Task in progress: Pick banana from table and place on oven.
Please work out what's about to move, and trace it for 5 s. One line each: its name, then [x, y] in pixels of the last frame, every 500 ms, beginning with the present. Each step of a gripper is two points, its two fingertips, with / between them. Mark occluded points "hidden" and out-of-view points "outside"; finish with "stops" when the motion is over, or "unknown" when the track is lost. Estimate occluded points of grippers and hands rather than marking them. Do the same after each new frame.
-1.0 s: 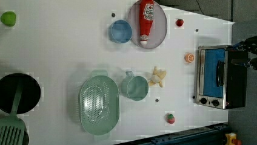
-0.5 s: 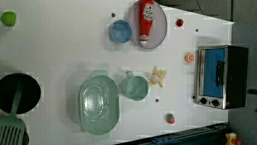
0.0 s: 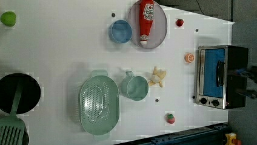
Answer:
peeled toy banana: [157, 78] [157, 78] [157, 78] [157, 78] [167, 77] [187, 75] [210, 73] [249, 69] [252, 75] [250, 82] [240, 78]
black robot gripper: [228, 72]/[235, 91] [178, 69]/[188, 83] [162, 73]/[172, 86] [153, 75]/[163, 85] [160, 76]/[169, 84] [181, 73]/[190, 81] [205, 70]/[214, 79] [245, 66]/[254, 75] [249, 72]/[256, 80] [246, 79]/[254, 87] [245, 71]/[253, 83]

